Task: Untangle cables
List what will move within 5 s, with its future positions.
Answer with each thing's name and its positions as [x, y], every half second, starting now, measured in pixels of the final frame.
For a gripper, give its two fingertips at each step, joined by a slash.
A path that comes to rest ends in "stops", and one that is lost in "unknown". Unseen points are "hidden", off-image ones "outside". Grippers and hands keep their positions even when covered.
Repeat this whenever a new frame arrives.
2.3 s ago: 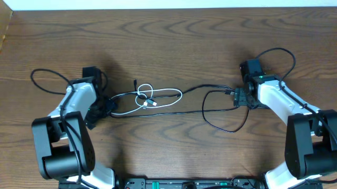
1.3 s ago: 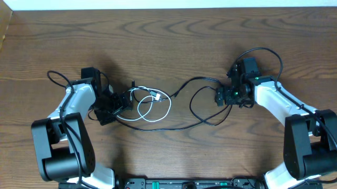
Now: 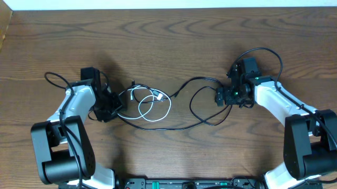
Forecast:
white cable: [146, 103] [146, 103] [147, 103] [149, 102] [150, 101] [151, 100] [147, 100] [143, 103] [138, 103] [145, 108] [154, 111]
long black cable: [171, 105] [171, 105] [172, 105] [174, 106] [174, 106] [174, 106] [173, 106] [175, 110] [174, 112] [172, 114] [173, 117]
short black cable: [207, 98] [207, 98] [207, 98] [207, 98] [207, 98] [207, 98] [207, 97] [203, 99] [198, 99] [196, 100] [195, 101]
robot's left gripper: [119, 115]/[127, 109] [119, 111]/[126, 106] [123, 110]/[127, 107] [136, 105]/[138, 102] [135, 102]/[137, 100] [144, 94]/[144, 93] [138, 76]/[138, 75] [126, 73]/[126, 74] [127, 70]/[127, 71] [147, 85]/[147, 86] [166, 89]/[166, 90]
robot's right gripper: [215, 100]/[237, 99] [215, 100]/[237, 99] [215, 100]/[237, 99] [215, 100]/[237, 99] [215, 100]/[237, 99] [215, 100]/[237, 99] [215, 100]/[237, 99] [215, 100]/[237, 99] [197, 101]/[209, 95] [181, 101]/[183, 85] [158, 115]/[163, 95]

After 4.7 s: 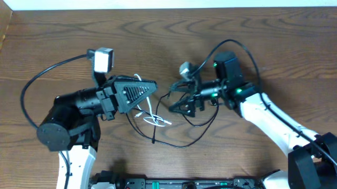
white cable: [151, 111] [156, 110] [161, 109] [163, 103] [165, 96] [165, 95] [158, 103] [136, 99] [158, 104] [144, 109] [180, 114]
long black cable: [173, 117] [173, 117] [173, 117] [177, 114] [181, 112] [183, 110] stops
short black cable: [195, 100] [195, 101] [195, 101] [199, 99] [203, 97] [206, 96] stops
robot's left gripper: [156, 88]/[156, 89] [168, 89]/[167, 90] [168, 89]/[167, 89] [161, 87]/[160, 87] [151, 83]/[150, 83] [145, 81]/[144, 81] [145, 78]/[144, 78] [145, 79]/[145, 79] [145, 77]/[145, 77] [163, 93]/[163, 94] [173, 95]/[173, 96]
robot's right gripper: [168, 109]/[170, 90] [154, 119]/[160, 98] [156, 116]/[168, 96] [178, 102]/[197, 89] [194, 96]/[215, 88] [192, 98]/[204, 90] [191, 101]/[195, 87] [195, 95]/[209, 85] [187, 114]/[185, 95] [187, 114]/[183, 94] [184, 112]/[182, 99]

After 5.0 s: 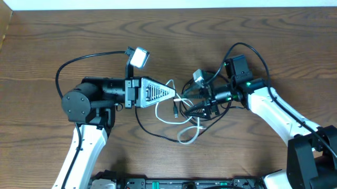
white cable: [180, 114] [156, 108] [161, 109] [166, 110] [171, 112] [168, 111] [168, 111] [171, 108] [187, 92] [213, 77] [268, 65]
robot's left gripper: [173, 95]/[173, 96] [174, 94]/[173, 95] [174, 95]/[173, 95] [174, 95]/[173, 96] [174, 95]/[173, 96] [174, 95]/[173, 96] [174, 95]/[173, 96] [174, 93]/[173, 97] [175, 89]/[172, 100] [176, 85]/[173, 94] [176, 90]/[174, 93]
robot's right gripper: [184, 112]/[182, 99] [176, 111]/[176, 109] [175, 116]/[179, 99] [186, 105]/[191, 93] [179, 109]/[184, 102] [177, 107]/[182, 103] [173, 110]/[176, 108] [175, 107]/[175, 107] [201, 85]/[201, 85] [236, 75]/[236, 75] [296, 63]/[296, 63]

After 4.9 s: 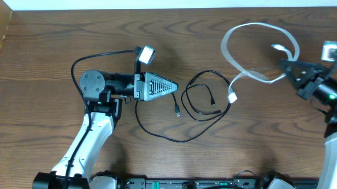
white cable: [257, 57] [312, 94] [309, 109] [308, 115] [306, 111] [298, 94] [295, 89] [289, 90] stops
robot's left gripper: [177, 88]/[174, 92] [176, 91]/[174, 95] [176, 91]/[174, 95] [176, 94]/[174, 98] [176, 94]/[174, 98] [176, 94]/[174, 98] [176, 94]/[174, 98] [176, 93]/[174, 98] [176, 94]/[174, 98] [176, 93]/[174, 99] [176, 99]/[174, 105]
robot's right gripper: [283, 63]/[283, 63] [313, 79]/[315, 82] [302, 78]/[314, 97] [293, 86]/[309, 105] [280, 86]/[298, 102] [275, 60]/[287, 75] [287, 58]/[284, 78] [290, 68]/[284, 91] [296, 70]/[308, 92] [253, 79]/[261, 83] [216, 89]/[240, 91]

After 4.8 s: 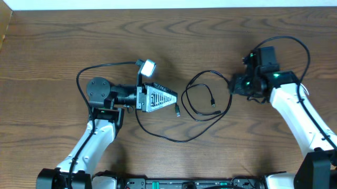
robot's left gripper: [176, 97]/[174, 103] [176, 98]/[174, 106] [176, 100]/[174, 112] [176, 106]/[174, 118] [175, 109]/[175, 116] [162, 122]/[173, 117] [161, 120]/[170, 117] [155, 125]/[166, 120] [146, 119]/[157, 113] [145, 122]/[158, 116] [148, 119]/[148, 118]
robot's right gripper: [228, 86]/[242, 88] [214, 90]/[238, 92] [214, 90]/[238, 92] [214, 90]/[238, 92] [214, 90]/[238, 92] [214, 90]/[238, 92] [214, 90]/[238, 92] [214, 90]/[238, 92] [214, 90]/[238, 92] [214, 89]/[238, 91] [209, 73]/[231, 78]

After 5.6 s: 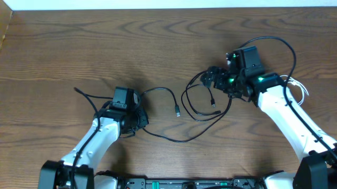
long black cable: [185, 107] [185, 107] [185, 107] [185, 107] [185, 107] [185, 107] [185, 107] [185, 107] [182, 109] [180, 110] [179, 110]
short black cable: [206, 96] [206, 96] [206, 96] [206, 96] [206, 96] [206, 96] [206, 96] [206, 96] [203, 98] [201, 99] [200, 100]
robot's left gripper: [146, 121]/[147, 121] [147, 122]/[148, 121] [146, 121]/[151, 119] [145, 121]/[152, 118] [144, 119]/[151, 117] [143, 118]/[150, 115] [143, 117]/[150, 114] [144, 115]/[145, 115] [143, 115]/[144, 115] [141, 114]/[142, 113] [140, 114]/[143, 114]
robot's right gripper: [200, 79]/[221, 86] [204, 93]/[209, 94] [196, 99]/[203, 100] [194, 102]/[199, 102] [195, 103]/[199, 103] [201, 103]/[204, 103] [195, 104]/[197, 104] [190, 106]/[190, 106] [182, 111]/[182, 111] [174, 111]/[176, 111] [177, 109]/[187, 107]

